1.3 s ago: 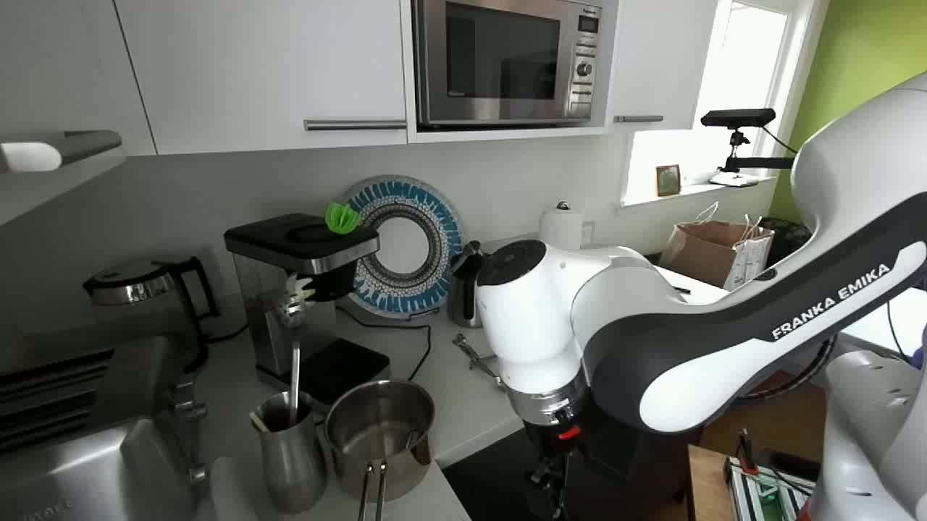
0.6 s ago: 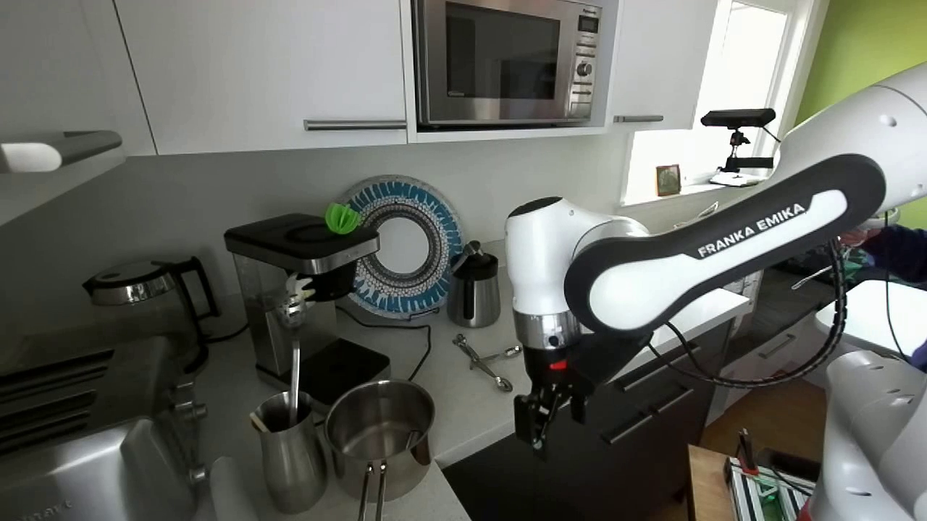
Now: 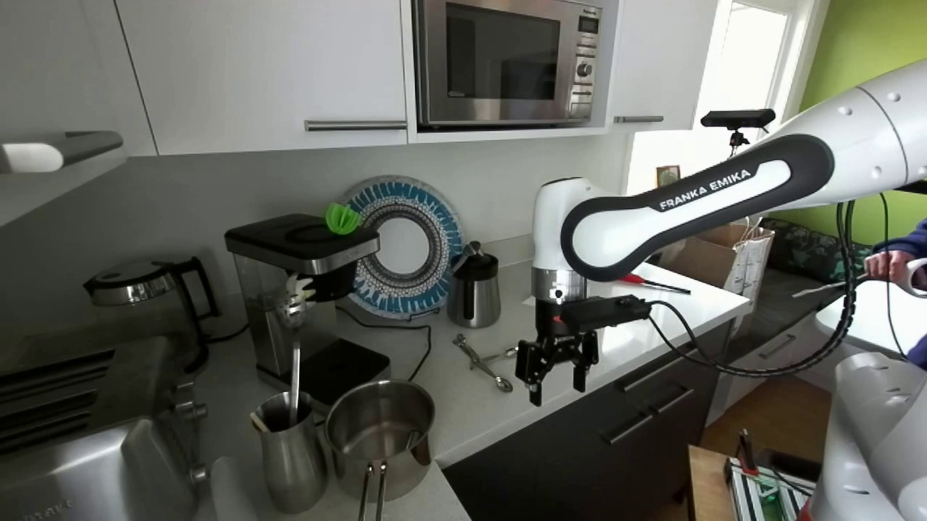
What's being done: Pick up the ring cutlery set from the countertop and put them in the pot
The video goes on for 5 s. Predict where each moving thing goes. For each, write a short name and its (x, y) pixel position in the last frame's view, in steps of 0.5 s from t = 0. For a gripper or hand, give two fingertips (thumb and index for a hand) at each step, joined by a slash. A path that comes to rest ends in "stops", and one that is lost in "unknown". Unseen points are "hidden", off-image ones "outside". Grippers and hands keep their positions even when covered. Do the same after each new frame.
metal measuring spoon set on a ring: (485, 362) (485, 362) (485, 362) (485, 362) (485, 362) (485, 362) (485, 362) (485, 362) (485, 362) (479, 356) (472, 346)
human hand: (873, 260)/(868, 272) (840, 301)/(834, 312) (822, 323)/(819, 335) (820, 319)/(820, 332) (813, 314)/(814, 327) (807, 320)/(808, 333) outside outside outside outside outside
gripper: (578, 391)/(539, 405) (540, 327)/(500, 324) (512, 316)/(474, 315) (502, 342)/(464, 348) (507, 347)/(470, 354) (498, 342)/(462, 346) (489, 344)/(461, 347) (478, 353)/(462, 355) (476, 357)/(474, 357) (476, 350)/(475, 350) (467, 318)/(466, 318)

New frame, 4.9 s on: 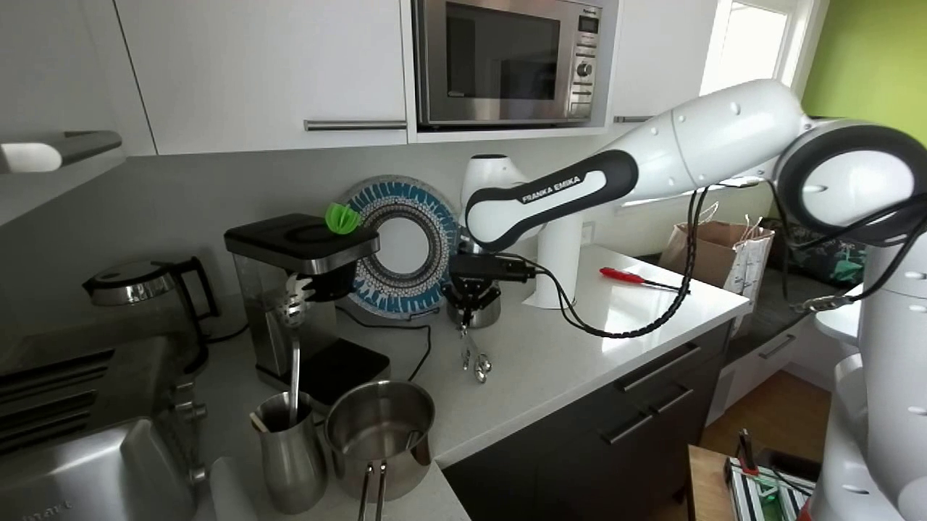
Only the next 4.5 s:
metal measuring spoon set on a ring: (472, 350) (474, 325) (473, 319) (463, 320) (440, 308) (428, 314) (414, 329) (400, 353) (398, 372) (407, 383)
human hand: outside outside (922, 224)/(918, 234) (923, 265)/(920, 275) (918, 288)/(913, 300) (924, 301)/(921, 310) outside outside outside outside
gripper: (467, 324)/(466, 324) (477, 295)/(476, 295) (487, 285)/(486, 285) (472, 281)/(471, 281) (447, 266)/(446, 266) (428, 274)/(427, 274) (410, 289)/(409, 289) (397, 311)/(396, 311) (395, 329)/(394, 329) (409, 341)/(408, 341)

